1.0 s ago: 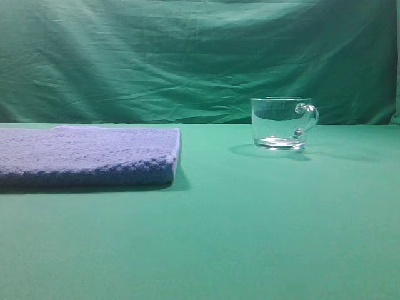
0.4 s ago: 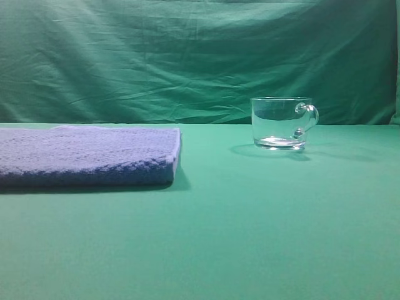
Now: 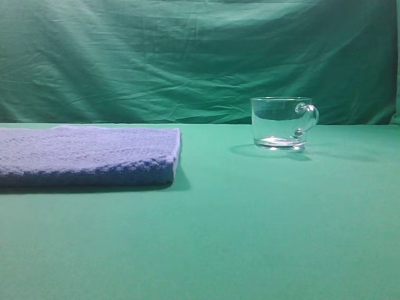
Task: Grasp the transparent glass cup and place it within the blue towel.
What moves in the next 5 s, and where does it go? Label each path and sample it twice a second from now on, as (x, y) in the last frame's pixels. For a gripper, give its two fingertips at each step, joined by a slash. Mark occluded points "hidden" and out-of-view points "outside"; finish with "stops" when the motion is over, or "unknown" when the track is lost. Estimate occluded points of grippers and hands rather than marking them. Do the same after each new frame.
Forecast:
transparent glass cup: (283, 123) (283, 123) (283, 123) (283, 123) (283, 123) (283, 123) (283, 123) (257, 102) (174, 74) (88, 98) (84, 114)
black robot gripper: outside outside outside outside outside outside (284, 128)/(327, 126) (273, 106)/(290, 103) (194, 77)/(210, 73) (109, 82)/(128, 80) (100, 34)/(135, 37)

